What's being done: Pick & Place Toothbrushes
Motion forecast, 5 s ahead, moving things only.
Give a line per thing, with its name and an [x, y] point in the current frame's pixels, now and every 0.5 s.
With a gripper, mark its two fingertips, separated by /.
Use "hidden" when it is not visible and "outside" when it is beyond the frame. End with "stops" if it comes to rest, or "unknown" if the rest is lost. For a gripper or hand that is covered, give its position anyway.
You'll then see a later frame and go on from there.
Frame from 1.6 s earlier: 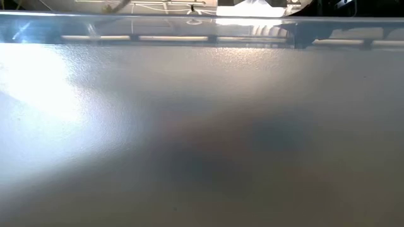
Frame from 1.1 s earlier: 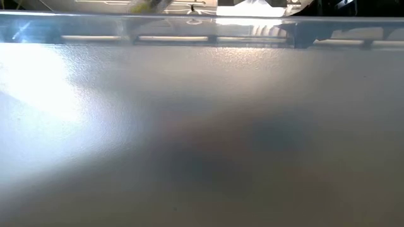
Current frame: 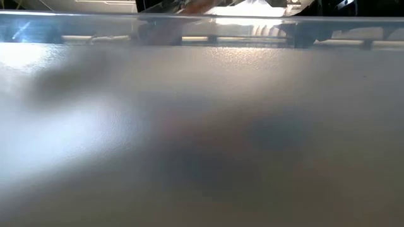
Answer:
packaged toothbrush, yellow-green and red: [129, 45] [127, 63] [124, 82] [117, 100] [109, 118] [104, 129] stops
left gripper: [146, 49]/[163, 49] [147, 61]/[162, 61] [148, 72]/[161, 72] [150, 72]/[167, 72] [153, 68]/[175, 68] [156, 61]/[179, 61] [158, 49]/[175, 49] [165, 48]/[173, 48] [174, 44]/[179, 44] [177, 45]/[181, 45] [181, 41]/[185, 41]

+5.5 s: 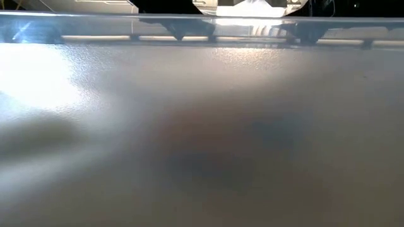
left gripper: [177, 40]/[181, 40] [147, 44]/[151, 44] [116, 47]/[121, 47] [85, 50]/[92, 50] outside outside outside outside outside outside outside
right gripper: [305, 45]/[311, 45] [306, 45]/[312, 45] [308, 45]/[314, 45] [309, 45]/[315, 45] [309, 45]/[315, 45] [309, 45]/[315, 45] [309, 45]/[315, 45] [309, 45]/[315, 45] [309, 45]/[315, 45] [308, 45]/[314, 45] [298, 62]/[311, 62]

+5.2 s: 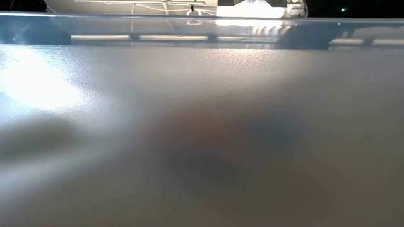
right gripper: [294, 69]/[309, 69] [288, 95]/[324, 95] [288, 108]/[328, 108] [289, 116]/[326, 116] [290, 123]/[325, 123] [295, 126]/[320, 126] [300, 126]/[312, 126] [300, 125]/[312, 125] [300, 123]/[312, 123] [300, 123]/[312, 123] [299, 119]/[312, 119]

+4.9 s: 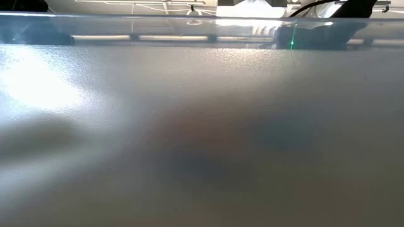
packaged toothbrush, white and blue: hidden hidden [295, 54] [266, 40] [238, 54] [211, 73] hidden hidden hidden hidden hidden
right gripper: [300, 123]/[312, 123] [297, 102]/[309, 102] [294, 77]/[305, 77] [276, 61]/[287, 61] [253, 69]/[264, 69] [240, 82]/[251, 82] [240, 91]/[252, 91] [234, 98]/[265, 98] [234, 95]/[265, 95] [249, 69]/[278, 69] [281, 78]/[309, 78]

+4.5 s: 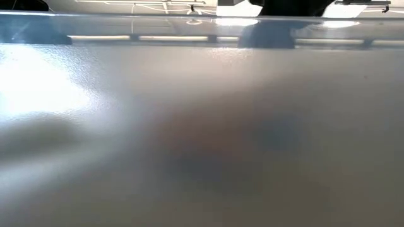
right gripper: [249, 69]/[278, 69] [281, 78]/[309, 78] [301, 94]/[330, 94] [313, 113]/[344, 113] [316, 119]/[347, 119] [323, 115]/[352, 115] [343, 102]/[367, 102] [351, 92]/[373, 92] [337, 84]/[358, 84] [324, 77]/[343, 77] [319, 70]/[337, 70]

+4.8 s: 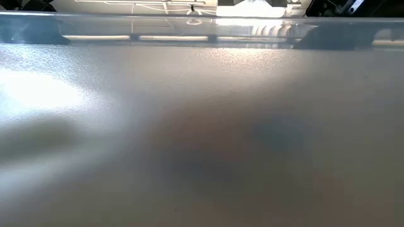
right gripper: [316, 73]/[335, 73] [325, 67]/[342, 67] [335, 61]/[349, 61] [344, 59]/[357, 59] [354, 69]/[368, 69] [364, 80]/[380, 80] outside outside outside outside outside

